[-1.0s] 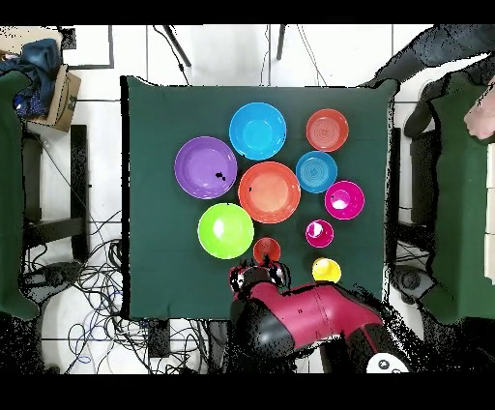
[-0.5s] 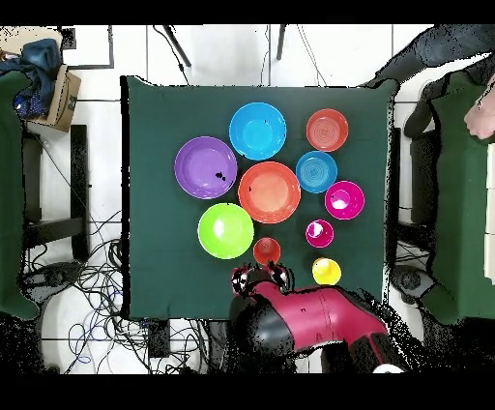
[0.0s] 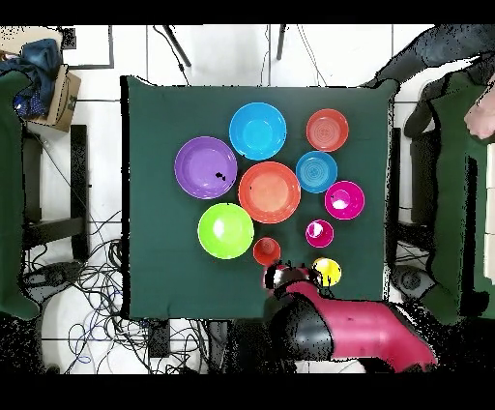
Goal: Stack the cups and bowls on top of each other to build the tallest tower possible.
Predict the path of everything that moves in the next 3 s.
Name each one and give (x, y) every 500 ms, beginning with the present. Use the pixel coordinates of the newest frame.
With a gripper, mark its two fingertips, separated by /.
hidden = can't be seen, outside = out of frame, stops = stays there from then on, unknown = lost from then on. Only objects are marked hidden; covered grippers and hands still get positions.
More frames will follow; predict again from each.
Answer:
gripper: (280, 259)/(297, 262) (331, 264)/(347, 270) (344, 266)/(359, 272) (345, 257)/(360, 262) (342, 254)/(357, 257) (342, 252)/(356, 255) (344, 249)/(357, 253)

